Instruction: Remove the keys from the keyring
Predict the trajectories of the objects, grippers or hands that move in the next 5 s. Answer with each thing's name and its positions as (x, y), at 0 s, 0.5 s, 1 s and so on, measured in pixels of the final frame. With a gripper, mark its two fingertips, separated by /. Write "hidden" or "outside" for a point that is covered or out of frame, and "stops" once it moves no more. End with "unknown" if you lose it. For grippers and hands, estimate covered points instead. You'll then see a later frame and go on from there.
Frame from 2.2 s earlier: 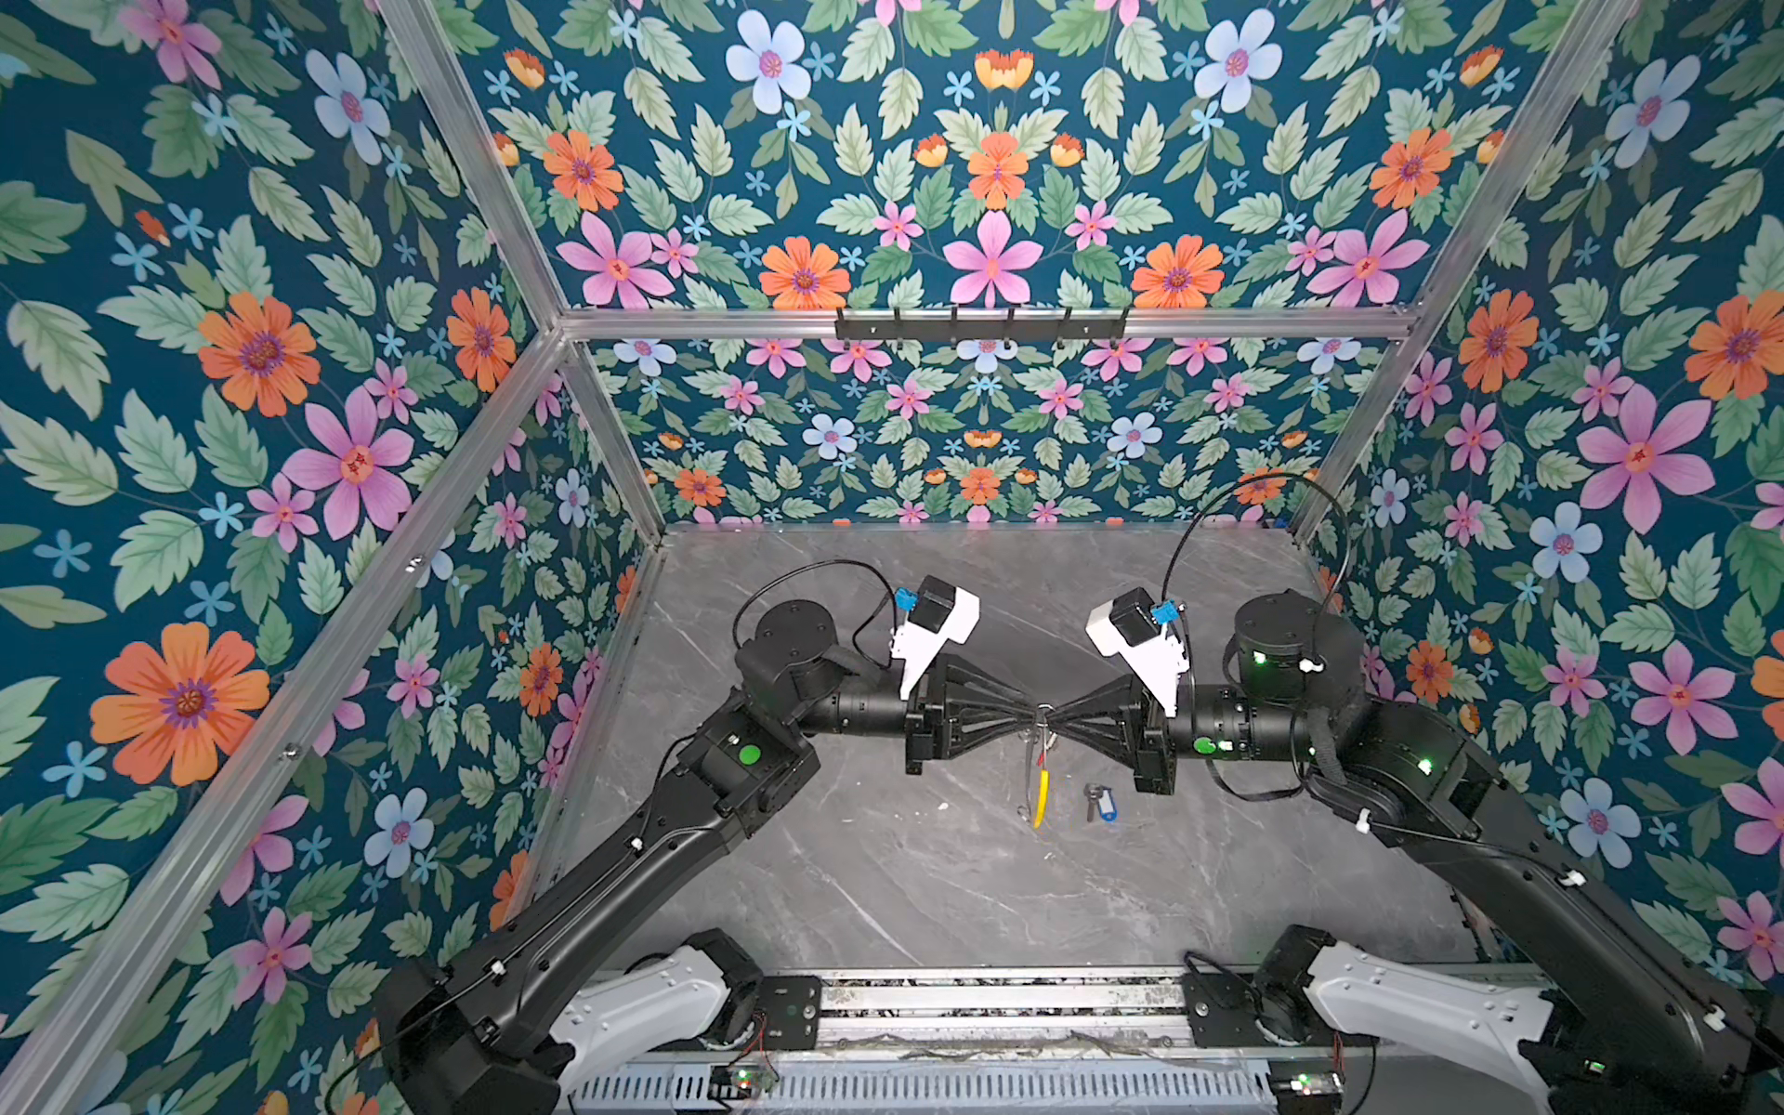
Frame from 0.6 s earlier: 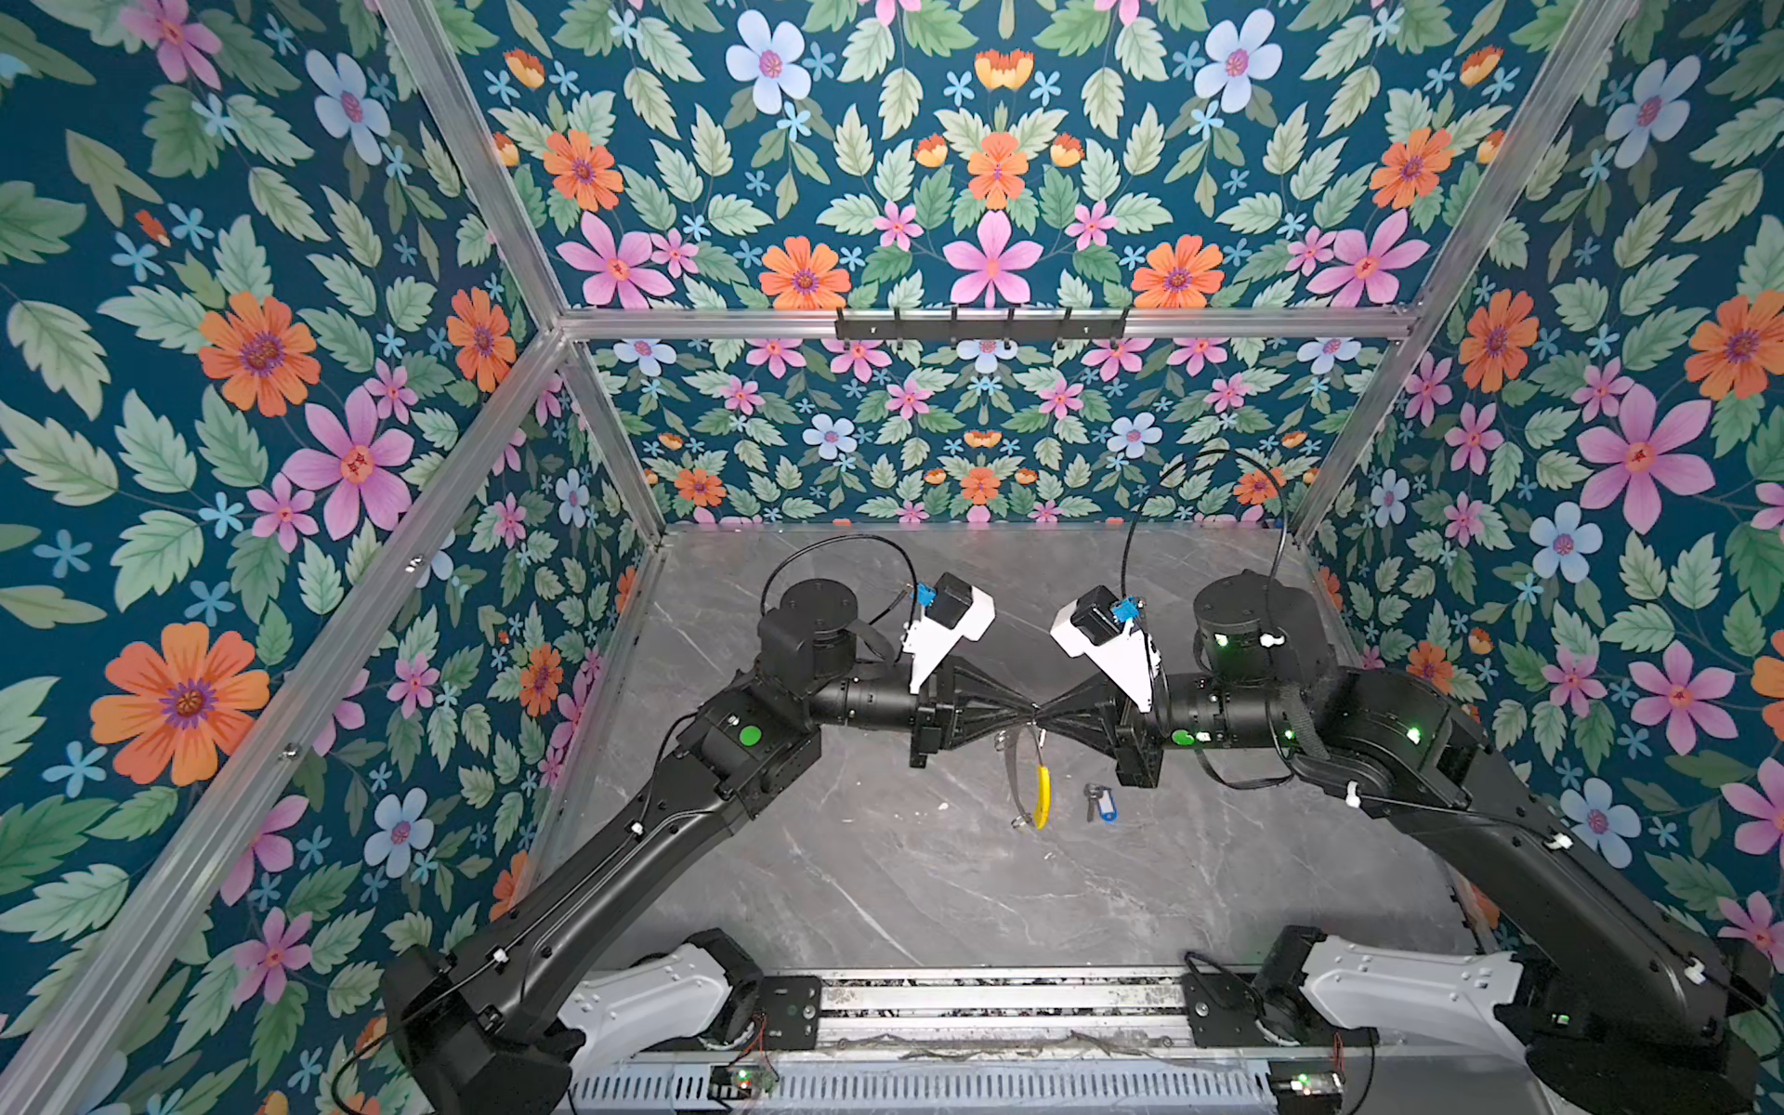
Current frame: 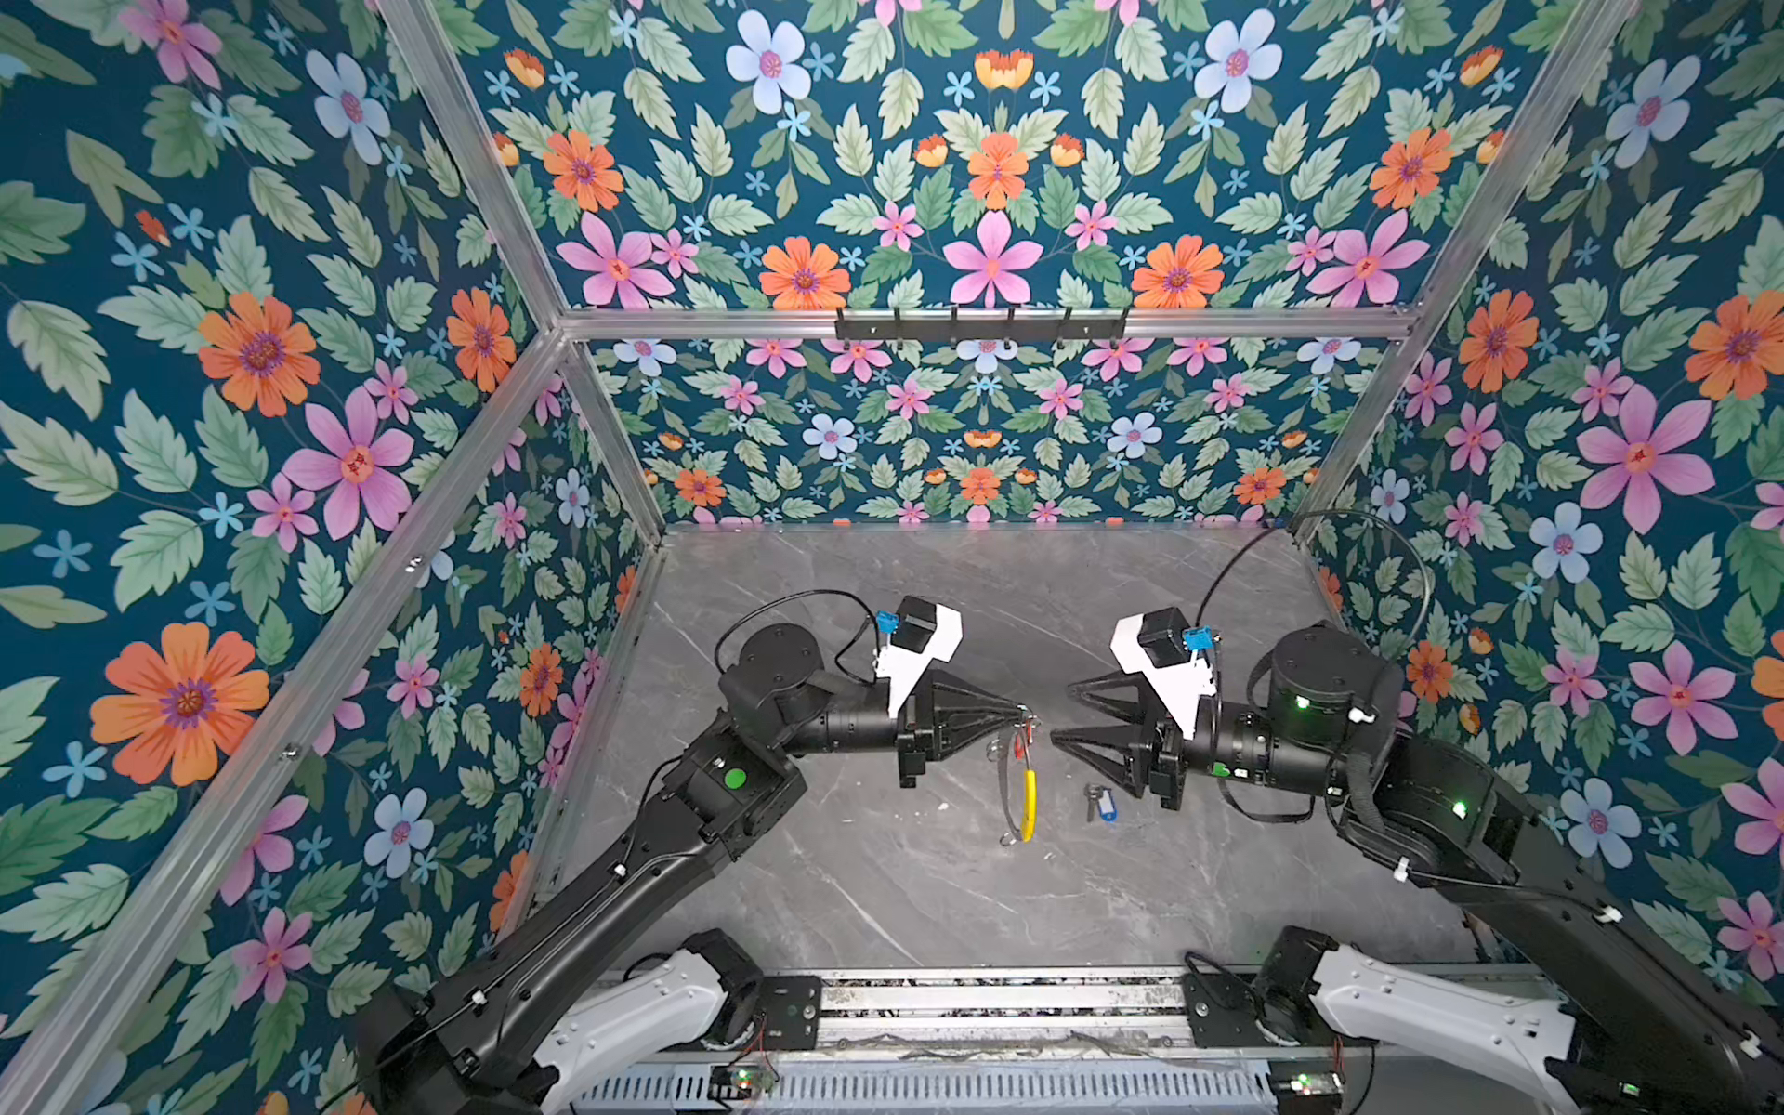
robot's right gripper: (1053, 735)/(1068, 694) (1031, 734)/(1035, 700) (1031, 722)/(1032, 714) (1030, 720)/(1030, 719) (1028, 725)/(1028, 724) (1052, 734)/(1056, 699) (1023, 725)/(1024, 703) (1018, 714)/(1018, 713) (1043, 733)/(1043, 732) stops

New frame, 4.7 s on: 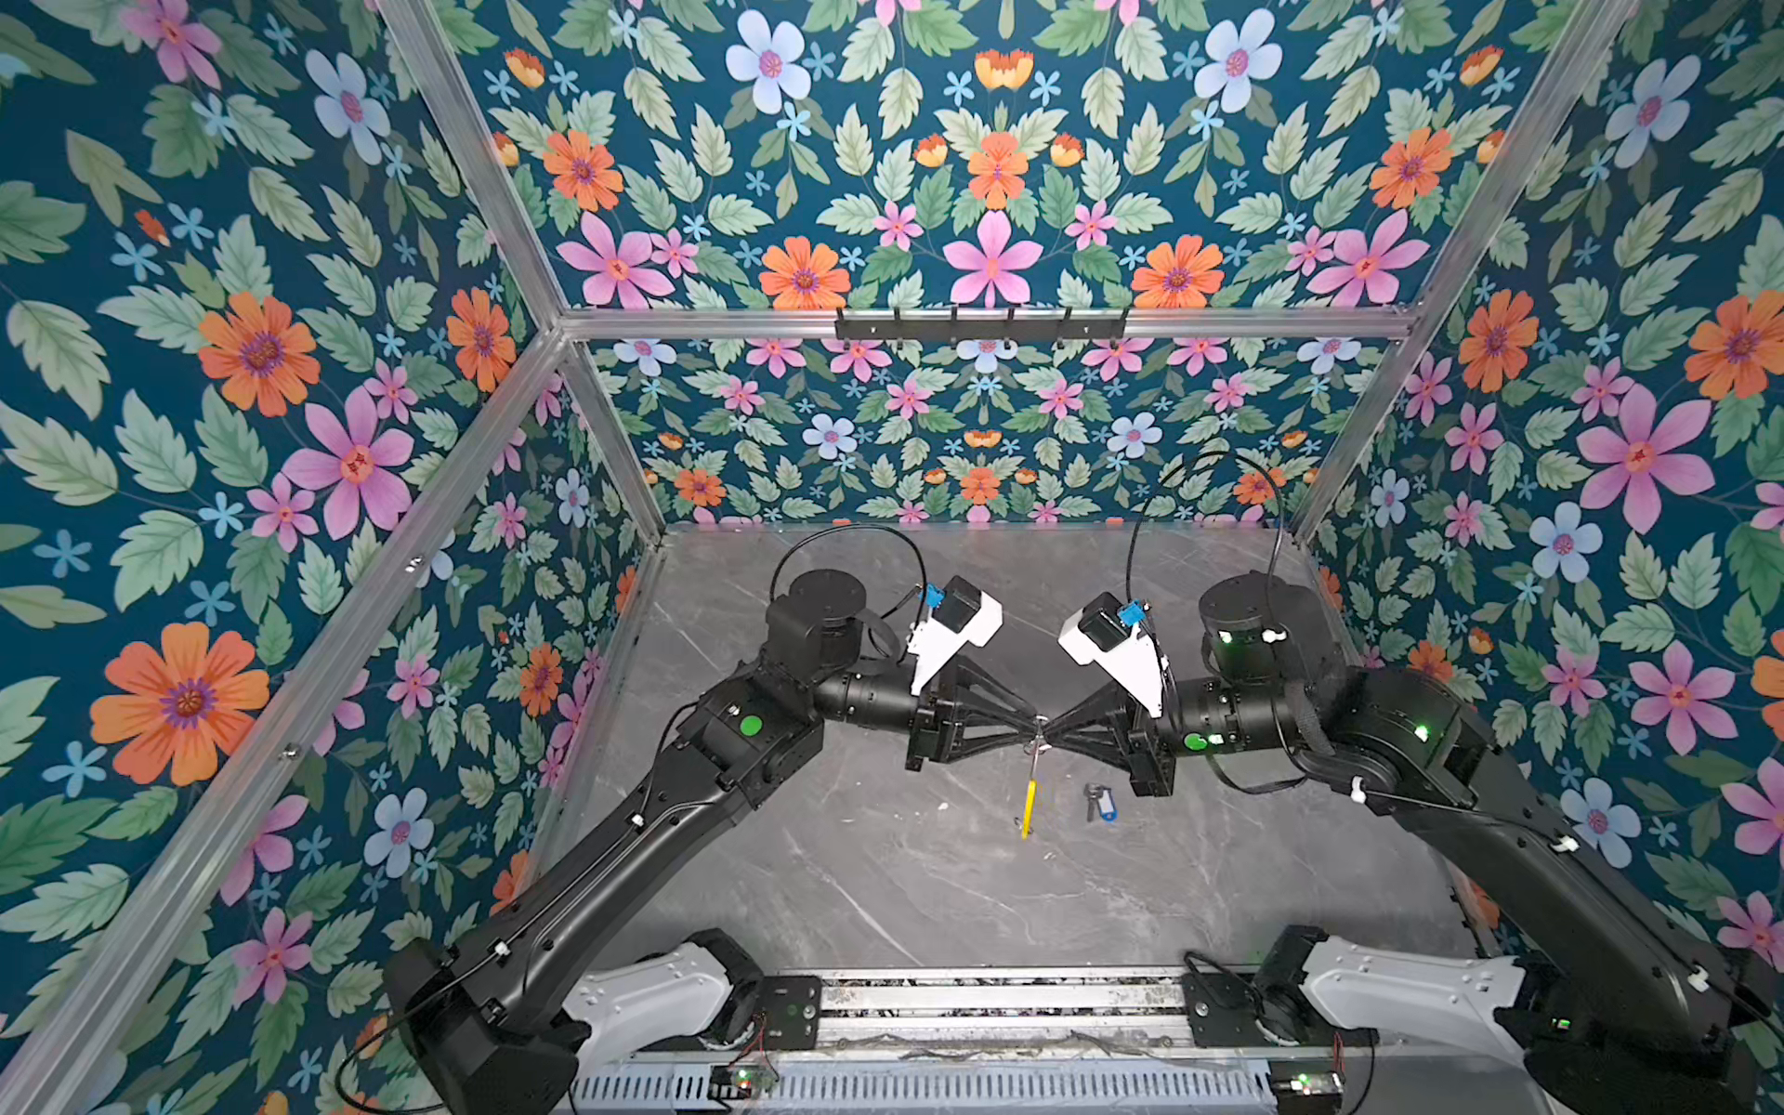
large metal keyring with yellow grip: (1031, 783) (1030, 780) (1022, 780) (1015, 781) (1017, 786) (1036, 788) (1028, 788) (1000, 785) (998, 775) (995, 775) (1016, 780)
robot's left gripper: (1037, 719)/(1037, 735) (1038, 724)/(1038, 730) (1031, 731)/(1031, 731) (1022, 725)/(1022, 726) (1021, 722)/(1021, 722) (1017, 714)/(1017, 714) stops
robot's right gripper: (1047, 736)/(1048, 735) (1042, 729)/(1042, 728) (1041, 740)/(1052, 713) (1040, 743)/(1045, 707) (1033, 733)/(1034, 719) (1032, 727)/(1032, 724) (1026, 731)/(1026, 728) (1030, 738)/(1031, 725) (1049, 724)/(1052, 688) (1016, 725)/(1016, 713) (1011, 718)/(1011, 716)

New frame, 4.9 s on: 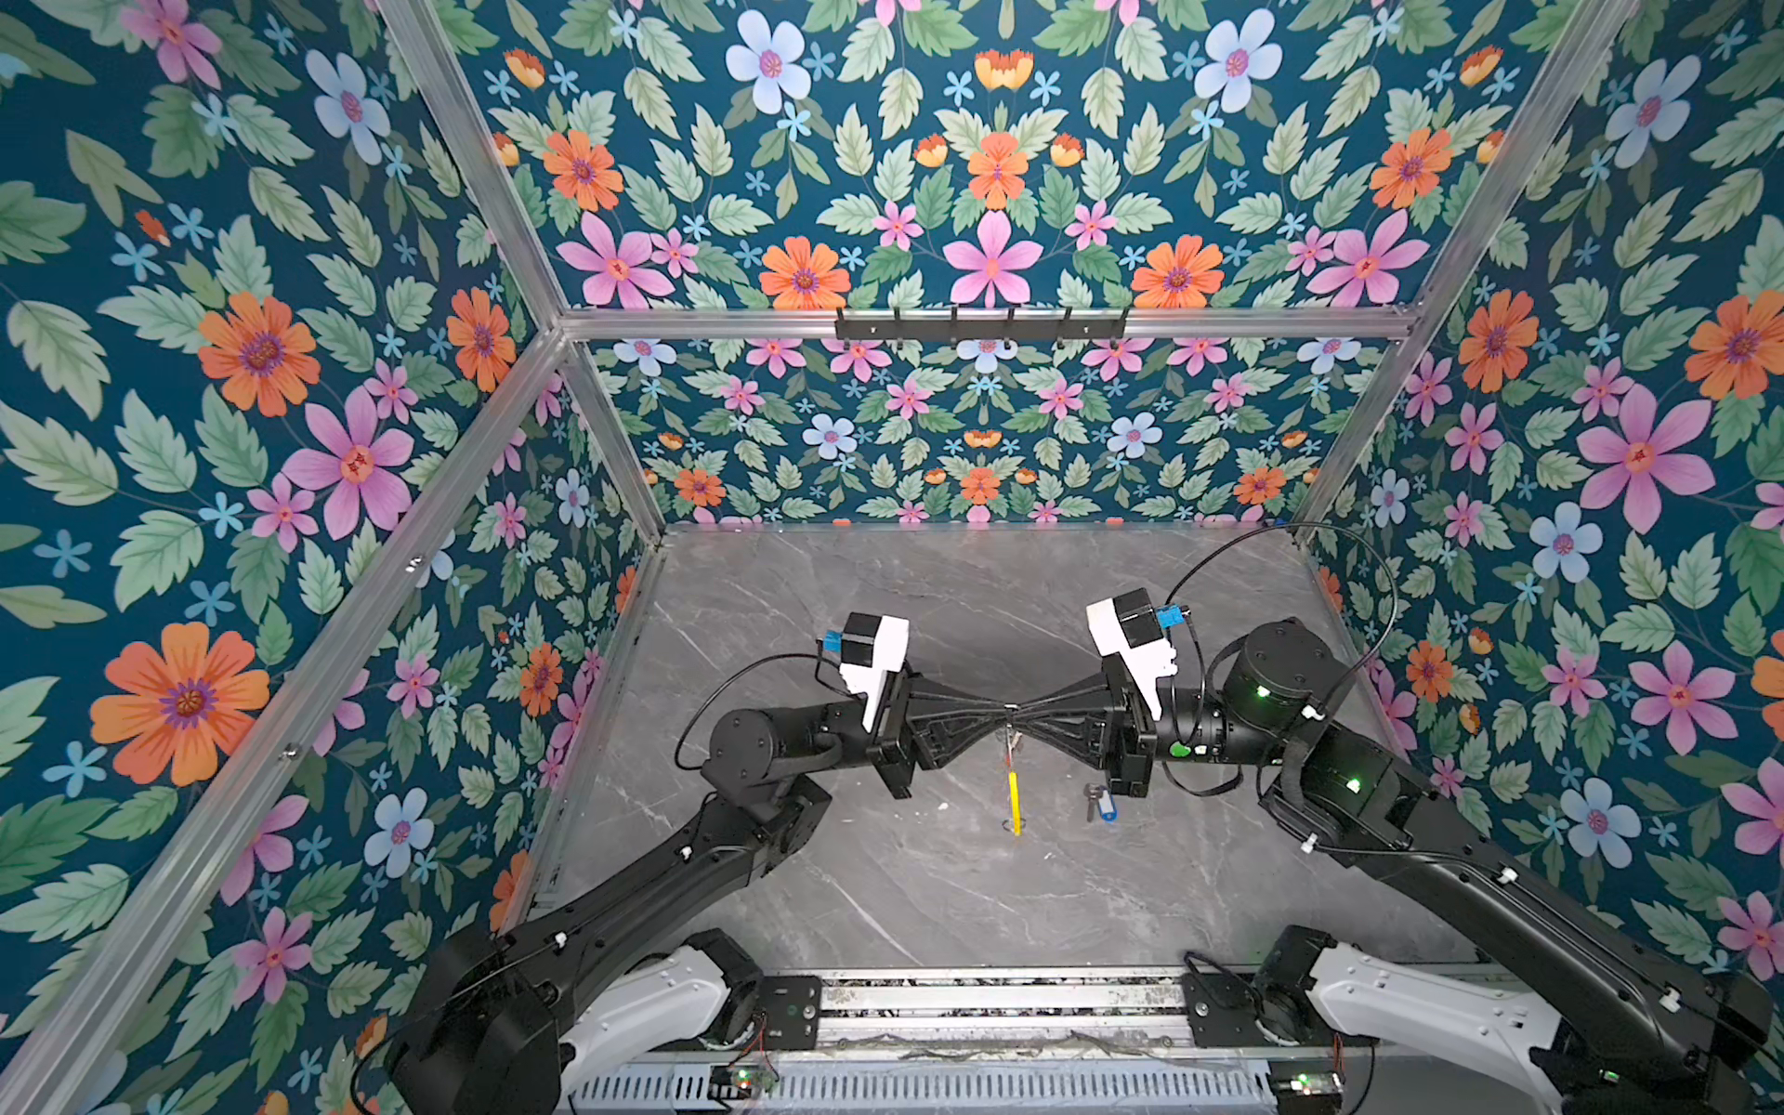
key with red head: (1012, 739) (1029, 746) (1053, 755) (1045, 753) (1047, 756) (1037, 761) (1032, 754) stops
robot's left gripper: (1009, 712)/(1009, 713) (1013, 697)/(1011, 723) (1034, 703)/(1036, 725) (1039, 729)/(1038, 742) (1043, 737)/(1043, 737) (1030, 745)/(1030, 745) (1024, 732)/(1024, 733) (1024, 731)/(1024, 732) (1023, 731)/(1023, 731) (1018, 723)/(1018, 723) (1012, 721)/(1012, 721)
robot's right gripper: (1012, 719)/(1012, 718) (1029, 723)/(1029, 721) (1051, 737)/(1052, 736) (1048, 730)/(1049, 729) (1048, 733)/(1048, 732) (1064, 743)/(1075, 709) (1044, 758)/(1051, 716) (1038, 750)/(1039, 737) (1037, 744)/(1037, 741) stops

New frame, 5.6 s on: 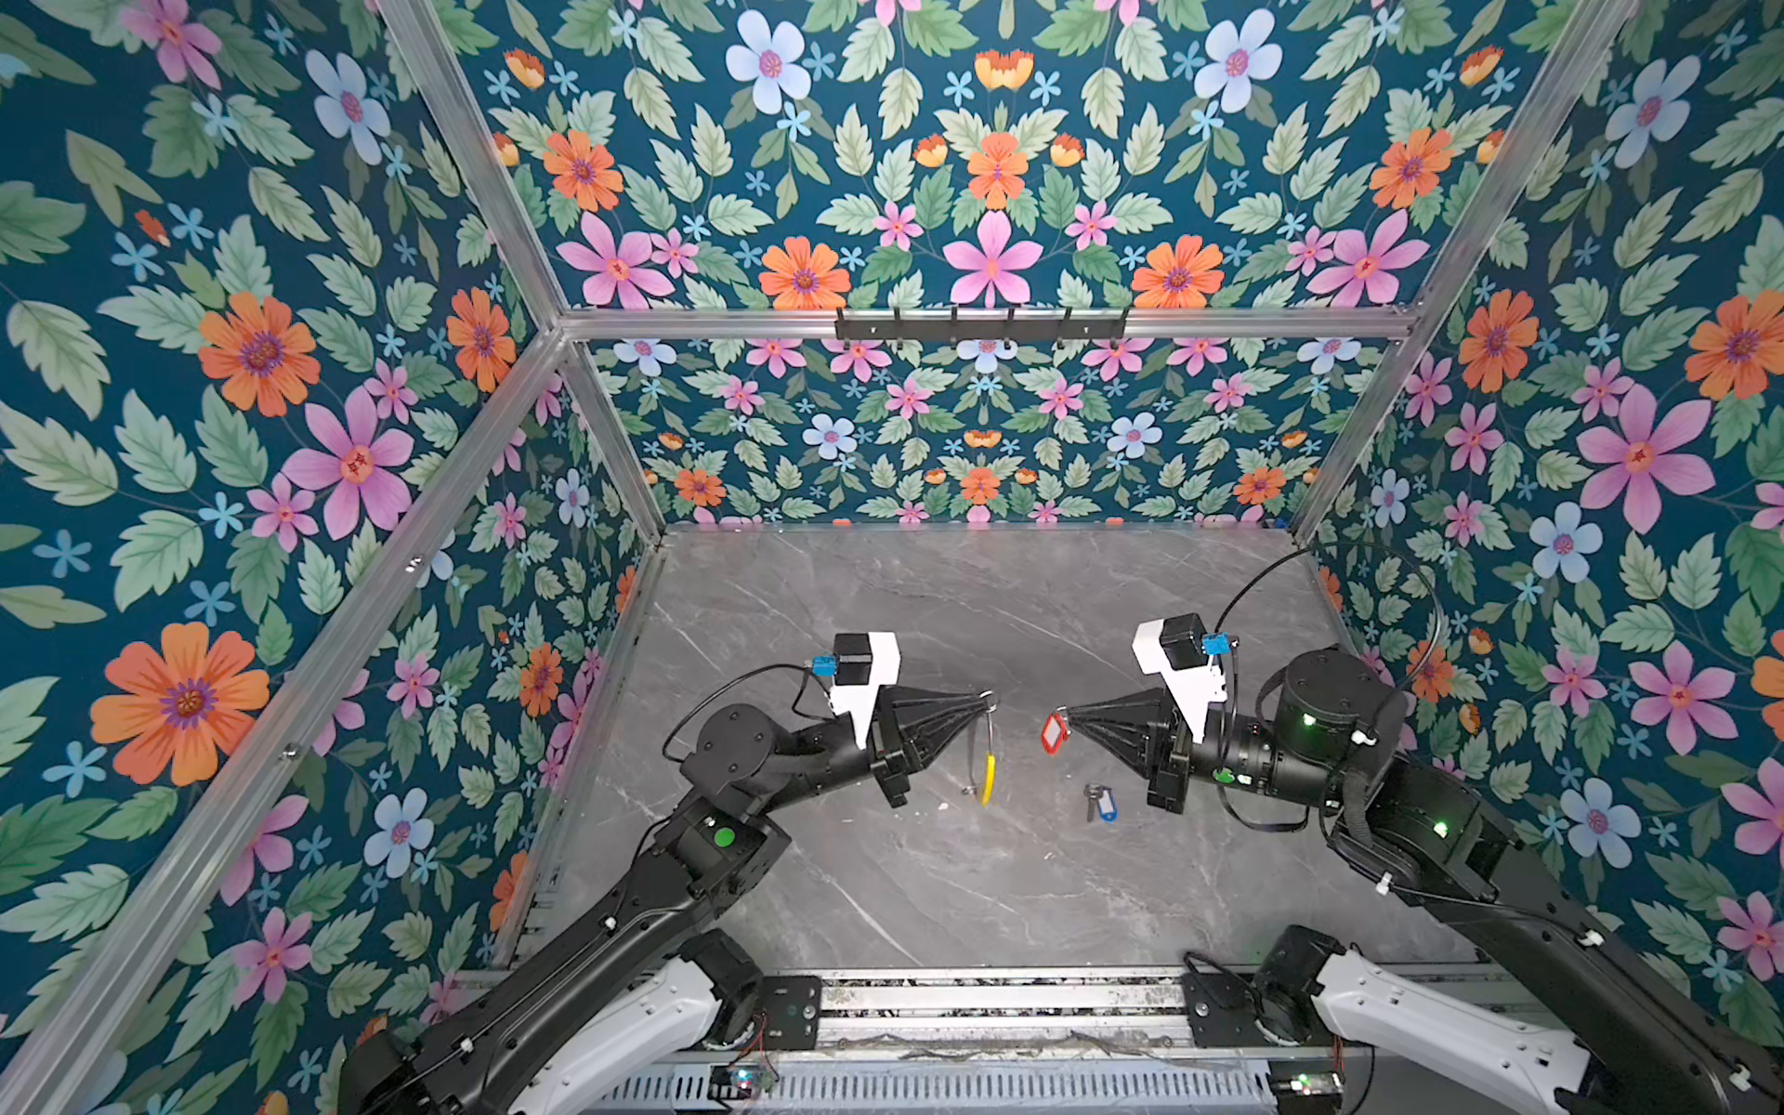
large metal keyring with yellow grip: (984, 753) (990, 750) (978, 765) (976, 759) (973, 733) (982, 708) (980, 729) (964, 769) (945, 789) stops
key with red head: (1056, 730) (1043, 755) (1028, 790) stops
robot's left gripper: (986, 704)/(986, 704) (970, 711)/(970, 711) (971, 716)/(971, 716) (973, 711)/(973, 712) (972, 678)/(972, 678) (969, 665)/(969, 665) (952, 655)/(972, 679) (900, 636)/(951, 708) (905, 651)/(951, 728) (886, 660)/(942, 715) (839, 640)/(913, 664)
robot's right gripper: (1070, 717)/(1071, 716) (1046, 753)/(1047, 753) (1037, 797)/(1039, 797) (1034, 736)/(1061, 730) (990, 724)/(1019, 679) (965, 726)/(994, 692) (983, 712)/(985, 711) (963, 752)/(964, 750) (944, 774)/(946, 774) (946, 762)/(981, 749) (996, 703)/(1047, 683)

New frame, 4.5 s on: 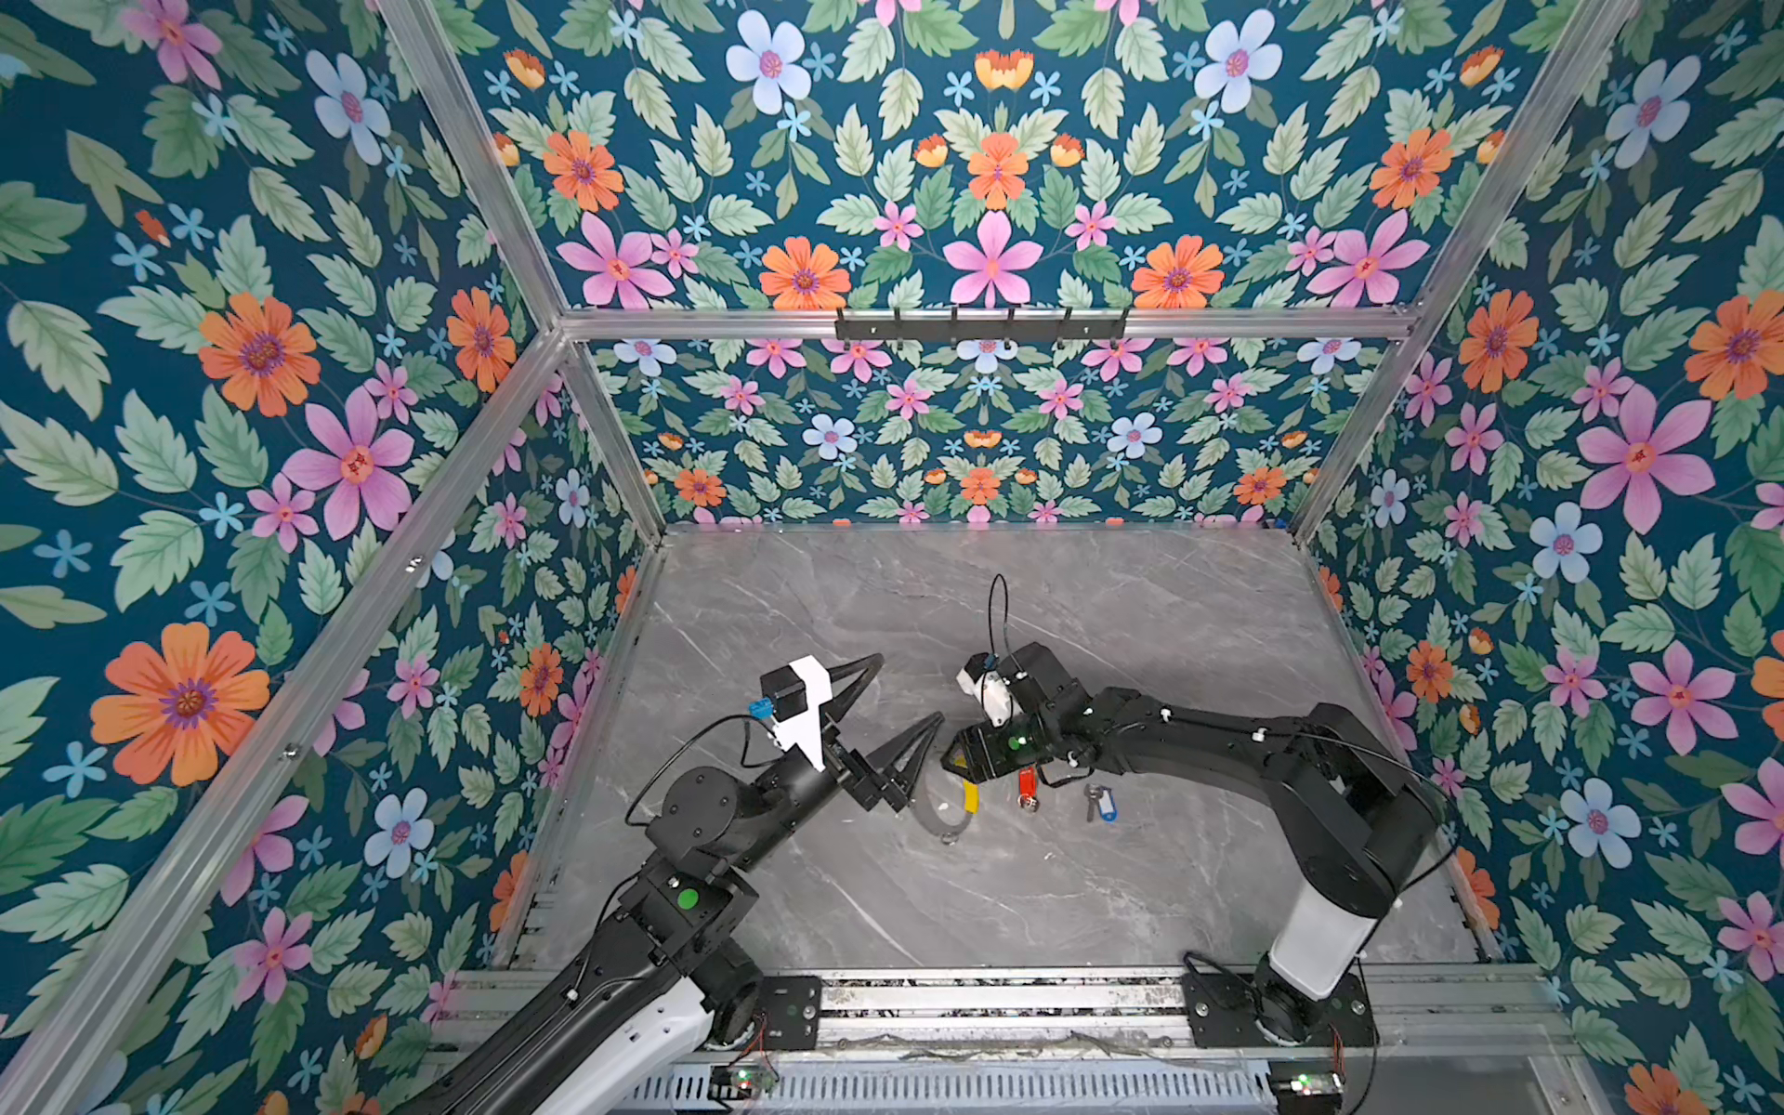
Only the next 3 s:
robot's left gripper: (886, 660)/(942, 715) (839, 640)/(913, 663) (709, 672)/(780, 657) stops
robot's right gripper: (946, 762)/(981, 749) (996, 703)/(1047, 683) (1055, 682)/(1124, 671) (1179, 644)/(1254, 655) (1212, 677)/(1280, 692) (1190, 684)/(1256, 693) (1189, 681)/(1255, 689)

